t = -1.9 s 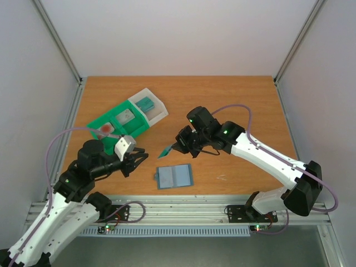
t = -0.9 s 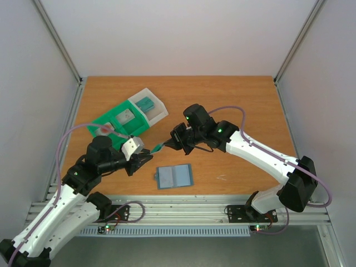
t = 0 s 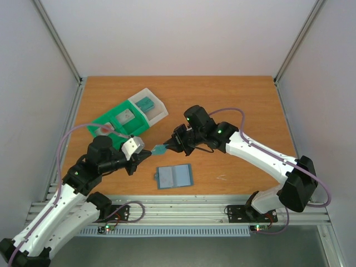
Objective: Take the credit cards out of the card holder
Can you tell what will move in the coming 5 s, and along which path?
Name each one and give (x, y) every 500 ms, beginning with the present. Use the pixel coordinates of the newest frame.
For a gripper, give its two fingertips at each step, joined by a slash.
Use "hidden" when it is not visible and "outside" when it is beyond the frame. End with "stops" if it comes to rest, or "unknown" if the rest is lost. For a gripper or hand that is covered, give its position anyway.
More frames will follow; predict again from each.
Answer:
teal credit card: (159, 150) (160, 144) (147, 132) (133, 119) (123, 116) (122, 120) (125, 121) (129, 123) (135, 122) (142, 117) (149, 115)
green and white compartment tray: (128, 120) (128, 120) (128, 120) (128, 120) (128, 120) (128, 120) (128, 120) (129, 122) (132, 125) stops
robot's left gripper: (152, 153)/(152, 153) (152, 146)/(152, 146) (144, 127)/(144, 127) (130, 114)/(130, 114) (118, 121)/(118, 121) (119, 124)/(119, 124) (122, 125)/(122, 125) (125, 127)/(125, 127) (131, 127)/(131, 127) (139, 118)/(139, 118) (146, 115)/(146, 115)
robot's right gripper: (163, 144)/(165, 146) (165, 143)/(177, 150) (171, 145)/(186, 142) (173, 132)/(183, 128) (163, 116)/(170, 113) (158, 106)/(166, 102) (161, 108)/(164, 106) (165, 120)/(167, 118) (168, 129)/(171, 127) (172, 138)/(185, 131) (179, 139)/(195, 130)

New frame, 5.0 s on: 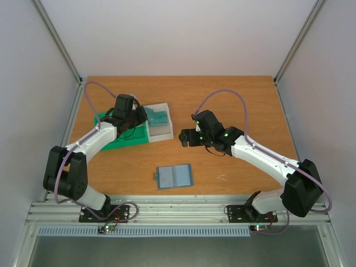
teal credit card: (150, 115) (154, 115) (156, 116) stops
robot's left gripper: (147, 115)/(147, 115) (150, 114)/(150, 114) (152, 114)/(152, 114) (150, 114)/(152, 113) (145, 114)/(156, 110) (135, 121)/(150, 117) (138, 153)/(149, 150) (148, 165)/(159, 164) (149, 173)/(161, 173) (151, 174)/(161, 174) (156, 173)/(157, 173)
robot's right gripper: (179, 140)/(195, 130) (180, 141)/(196, 132) (183, 142)/(200, 133) (186, 142)/(204, 133) (188, 142)/(206, 133) (185, 147)/(200, 139) (179, 155)/(191, 149) (174, 158)/(187, 152) (174, 160)/(186, 154) (171, 161)/(184, 156) (167, 166)/(179, 159)

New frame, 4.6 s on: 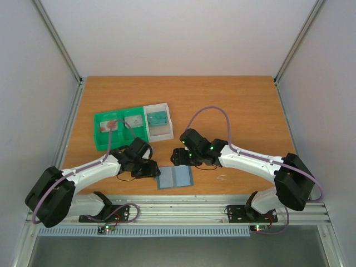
robot's left gripper: (151, 174)/(160, 174) (157, 172)/(157, 172) (158, 169)/(159, 169) (158, 169)/(159, 169) (158, 169)/(158, 169) (158, 169)/(158, 169) (158, 169)/(158, 169) (157, 169)/(158, 169) (157, 169)/(157, 169) (156, 169)/(157, 169) (153, 172)/(156, 172)
robot's right gripper: (171, 161)/(183, 156) (166, 169)/(178, 161) (166, 174)/(179, 166) (163, 176)/(176, 169) (163, 176)/(175, 169) (167, 174)/(178, 167) (172, 172)/(182, 165) (178, 171)/(188, 165) (178, 172)/(188, 165) (178, 171)/(183, 168) (182, 171)/(185, 169)

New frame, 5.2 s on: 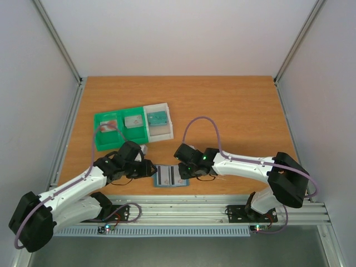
robot's left gripper: (150, 171)/(157, 170) (150, 166)/(157, 165) (160, 168)/(164, 167) (165, 171)/(168, 170) (169, 173)/(171, 172) (170, 173)/(170, 173) (167, 172)/(167, 172) (166, 174)/(166, 174) stops
robot's right gripper: (181, 172)/(185, 170) (179, 173)/(181, 171) (182, 174)/(183, 173) (182, 174)/(183, 173) (182, 174)/(183, 173) (182, 174)/(183, 174) (182, 174)/(183, 174) (182, 173)/(184, 172) (176, 173)/(177, 172) (173, 172)/(174, 171) (173, 171)/(174, 171)

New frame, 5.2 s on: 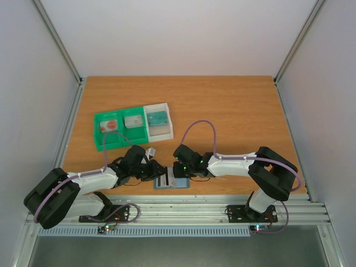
white credit card with black stripe: (171, 176) (169, 175) (162, 167) (161, 160) (162, 158) (162, 155) (163, 154) (166, 151) (167, 151) (163, 152) (163, 148)
robot's left gripper: (166, 172)/(167, 171) (165, 170)/(165, 170) (157, 161)/(157, 161) (156, 156)/(156, 156) (157, 153)/(157, 153) (156, 151)/(156, 151) (157, 153)/(157, 153) (149, 153)/(154, 146) (146, 150)/(152, 149) (148, 153)/(153, 152) (153, 152)/(155, 151)
robot's right gripper: (173, 172)/(174, 171) (176, 172)/(177, 172) (174, 165)/(175, 164) (168, 166)/(169, 161) (167, 174)/(167, 165) (167, 169)/(167, 160) (167, 160)/(167, 160) (171, 153)/(171, 153) (172, 152)/(172, 152) (169, 153)/(169, 153) (171, 150)/(171, 150)

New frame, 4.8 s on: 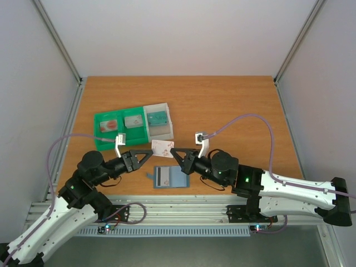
white credit card with black stripe: (163, 149) (163, 148) (162, 147) (158, 144) (145, 136) (134, 124) (134, 118) stops
robot's left gripper: (151, 152)/(154, 152) (155, 151)/(155, 151) (153, 152)/(153, 152) (151, 147)/(151, 147) (138, 138)/(138, 138) (128, 122)/(128, 122) (131, 116)/(131, 116) (132, 117)/(132, 117) (131, 118)/(131, 118) (126, 117)/(130, 115) (131, 114)/(133, 112)
robot's right gripper: (171, 150)/(171, 150) (172, 149)/(172, 149) (169, 156)/(179, 149) (175, 159)/(192, 147) (181, 159)/(200, 146) (182, 163)/(199, 147) (185, 162)/(202, 147) (185, 164)/(203, 149) (182, 164)/(200, 149) stops

